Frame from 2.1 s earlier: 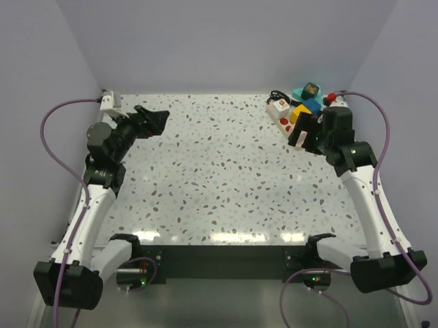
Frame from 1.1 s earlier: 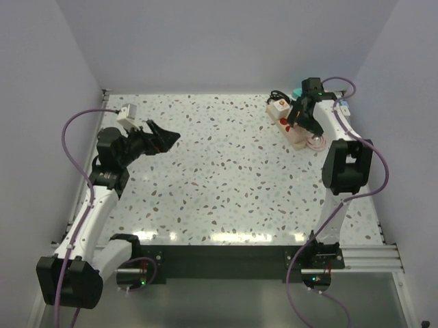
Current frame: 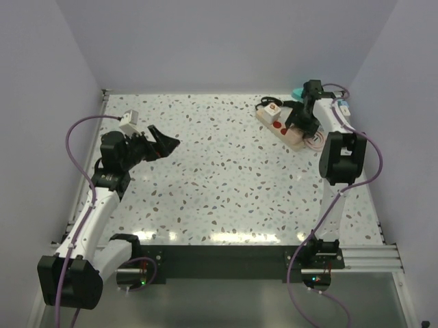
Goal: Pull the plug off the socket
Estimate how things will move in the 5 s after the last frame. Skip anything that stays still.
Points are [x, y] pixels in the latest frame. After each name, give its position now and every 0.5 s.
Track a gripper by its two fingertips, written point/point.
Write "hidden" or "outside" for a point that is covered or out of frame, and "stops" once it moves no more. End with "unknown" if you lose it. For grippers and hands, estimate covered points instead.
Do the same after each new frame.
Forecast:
beige power strip with red sockets: [279, 130] [238, 162] [211, 195] [214, 196] [219, 197] [223, 198] stops
white cube plug: [272, 113] [224, 153] [193, 192] [196, 191] [201, 192] [207, 197] [212, 200] stops
pink cube plug: [294, 136] [256, 155] [227, 176] [231, 178] [239, 181] [242, 182] hidden hidden [244, 179] stops
black power cord: [275, 102] [211, 147] [155, 199] [154, 198] [154, 195] [159, 198] [162, 199] stops
robot's left gripper: [162, 145]/[178, 141] [169, 150]/[186, 147] [176, 163]/[195, 164] [193, 173]/[210, 178] [200, 172]/[216, 181] [209, 180]/[221, 189] [212, 177]/[223, 184] [213, 177]/[224, 183] [200, 155]/[218, 164] [203, 181]/[218, 197] [206, 194]/[215, 206]
robot's right gripper: [287, 130]/[301, 138] [231, 157]/[246, 155] [216, 174]/[230, 170] [219, 173]/[233, 170] [227, 179]/[241, 176] [232, 182]/[246, 178] [237, 183]/[249, 175] [232, 180]/[244, 173] [232, 168]/[254, 163] [241, 162]/[263, 170] [234, 181]/[251, 192]

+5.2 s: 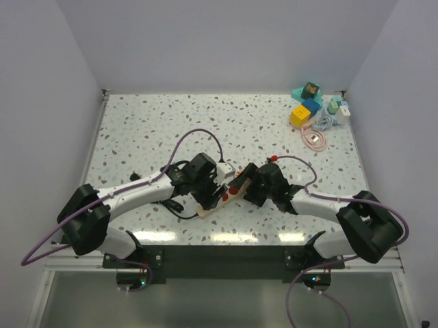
beige power strip with red sockets: [225, 197] [229, 194] [228, 190] [223, 187] [217, 187] [222, 187] [222, 185] [222, 188] [219, 191] stops
white cube plug: [213, 199] hidden hidden hidden [203, 189] [195, 171] [166, 141] [163, 117] [138, 119] [135, 154] [133, 183]
pink cube plug: [242, 176] [243, 169] [237, 163] [227, 159] [220, 161] [225, 159] [225, 158] [219, 160] [214, 163] [211, 163] [209, 163]
black power cord: [163, 200] [173, 206] [178, 209] [177, 209] [174, 210] [175, 210] [177, 208] [180, 212] stops
robot's left gripper: [207, 195]/[216, 206] [213, 192]/[225, 200] [212, 189]/[224, 193] [204, 185]/[216, 188] [195, 187]/[207, 188] [185, 168]/[198, 169] [155, 141]/[169, 139] [157, 116]/[168, 111] [136, 117]/[143, 108] [120, 145]/[128, 134] [124, 187]/[132, 175]
robot's right gripper: [229, 183]/[243, 196] [227, 181]/[237, 192] [231, 183]/[235, 188] [224, 179]/[229, 183] [219, 181]/[224, 185] [225, 181]/[230, 184] [224, 178]/[229, 181] [221, 181]/[227, 183] [217, 183]/[222, 185] stops

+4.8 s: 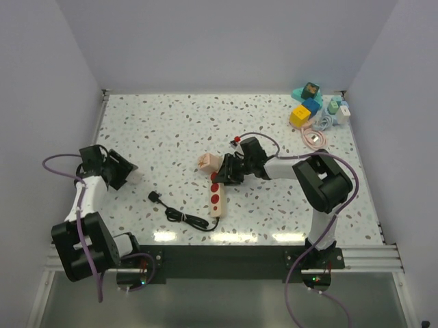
beige power strip with red sockets: [216, 190] [216, 190] [216, 190] [216, 190] [216, 190] [215, 190] [212, 189] [209, 188] [208, 187] [208, 184] [214, 172]
white cube plug: [133, 176] [128, 188] [122, 194] [119, 197] [119, 197] hidden hidden hidden hidden hidden [119, 197]
pink cube plug: [209, 163] [209, 163] [209, 163] [208, 164] [207, 164] [206, 165] [203, 164] [197, 165] [193, 166] [190, 164] [173, 159]
robot's left gripper: [127, 179]/[135, 167] [116, 192]/[128, 172] [103, 189]/[116, 168] [170, 163]/[186, 154] [195, 156]/[213, 152] [203, 165]/[216, 163] [201, 165]/[214, 163] [194, 166]/[205, 163] [187, 169]/[199, 164] [188, 163]/[201, 158] [170, 163]/[183, 158]
robot's right gripper: [214, 182]/[219, 184] [214, 183]/[219, 184] [214, 183]/[219, 184] [213, 183]/[219, 185] [213, 183]/[219, 185] [212, 183]/[218, 185] [211, 183]/[216, 185] [208, 184]/[213, 186] [205, 183]/[210, 185] [206, 181]/[212, 183] [213, 171]/[219, 173]

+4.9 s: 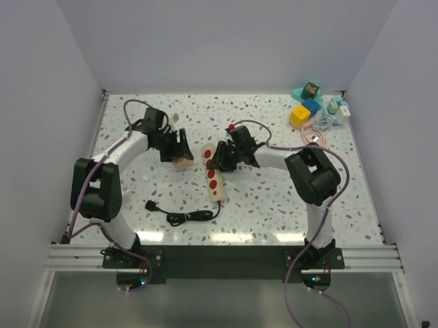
beige power strip with red sockets: [213, 172] [218, 173] [219, 174] [218, 174] [218, 174] [218, 174] [204, 152] [170, 126] [140, 105] stops
pink cube plug: [182, 159] [141, 167] [133, 177] [136, 181] stops
black power cord: [184, 215] [187, 215] [191, 216] [195, 216] [195, 216] [195, 216] [192, 203] [184, 171] [178, 135] [180, 127] [180, 128]
robot's left gripper: [179, 161]/[192, 157] [135, 169]/[147, 161] [116, 179]/[131, 166] [127, 167]/[145, 154] [190, 162]/[210, 160] [206, 174]/[225, 170] [209, 168]/[219, 165] [152, 120]/[159, 112] [141, 108]/[140, 98] [136, 106]/[133, 86] [147, 83]/[152, 67]
robot's right gripper: [212, 171]/[218, 173] [217, 171]/[222, 172] [216, 171]/[222, 172] [206, 173]/[222, 172] [246, 160]/[268, 164] [258, 169]/[281, 175] [255, 169]/[278, 176] [247, 172]/[269, 177] [240, 169]/[262, 172] [238, 166]/[258, 169] [256, 145]/[277, 152]

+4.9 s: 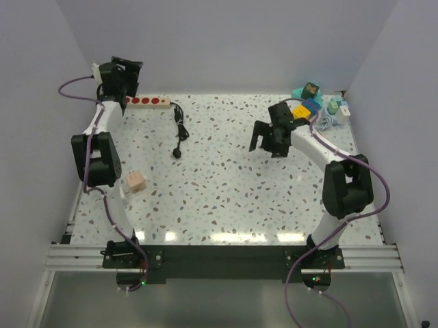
black power cord: [180, 128] [180, 128] [179, 126] [172, 117] stops
blue cube plug: [310, 107] hidden hidden hidden hidden [218, 163] [214, 169] [211, 173] [211, 174] [212, 173] [216, 172]
yellow cube plug: [300, 116] [300, 116] [300, 116] [299, 117] [286, 128] [229, 177] [223, 184] [217, 188] [217, 189] [212, 189] [212, 186]
round pink socket: [302, 120] [302, 120] [302, 120] [301, 120] [285, 129] [221, 176] [217, 183] [214, 188] [214, 188] [215, 186] [218, 185]
coiled pink cable: [314, 139] [314, 139] [314, 139] [314, 139] [302, 143] [249, 173] [245, 181] [242, 187] [242, 187] [242, 198] [241, 200]
robot's left gripper: [139, 83]/[143, 64] [202, 138]/[203, 138] [185, 130]/[185, 130] [173, 109]/[173, 109] [179, 114]/[180, 114] [181, 154]/[182, 153] [175, 160]/[187, 155] [196, 157]/[217, 153] [198, 173]/[221, 170] [207, 174]/[223, 173] [214, 171]/[226, 169]
robot's right gripper: [251, 150]/[272, 155] [284, 111]/[303, 123] [295, 101]/[312, 114] [293, 113]/[308, 124] [283, 118]/[295, 125] [219, 180]/[232, 176] [209, 193]/[228, 186] [227, 160]/[250, 158] [250, 162]/[273, 166] [239, 171]/[259, 173] [228, 181]/[242, 180]

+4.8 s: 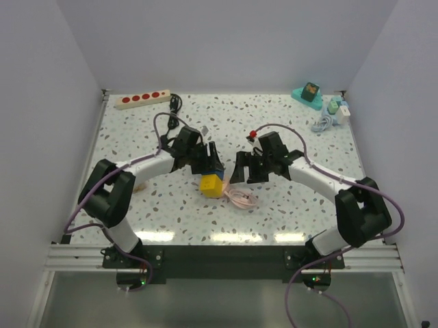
blue cube plug: [215, 172] [218, 173] [212, 170] [200, 160] [172, 139] [136, 152] [120, 171] [113, 175] [104, 172] stops
robot's left gripper: [211, 172]/[224, 169] [215, 172]/[227, 170] [210, 170]/[221, 167] [202, 157]/[215, 155] [164, 132]/[177, 126] [113, 160]/[125, 150] [111, 177]/[124, 167] [107, 172]/[126, 157] [185, 159]/[207, 159] [209, 173]/[231, 179] [213, 183]/[228, 188]
robot's right gripper: [231, 181]/[247, 181] [227, 181]/[235, 182] [225, 180]/[230, 181] [233, 181]/[238, 183] [236, 182]/[238, 183] [241, 184]/[241, 184] [242, 185]/[242, 185] [236, 183]/[246, 184] [245, 167]/[266, 174] [253, 173]/[273, 182] [248, 171]/[267, 180]

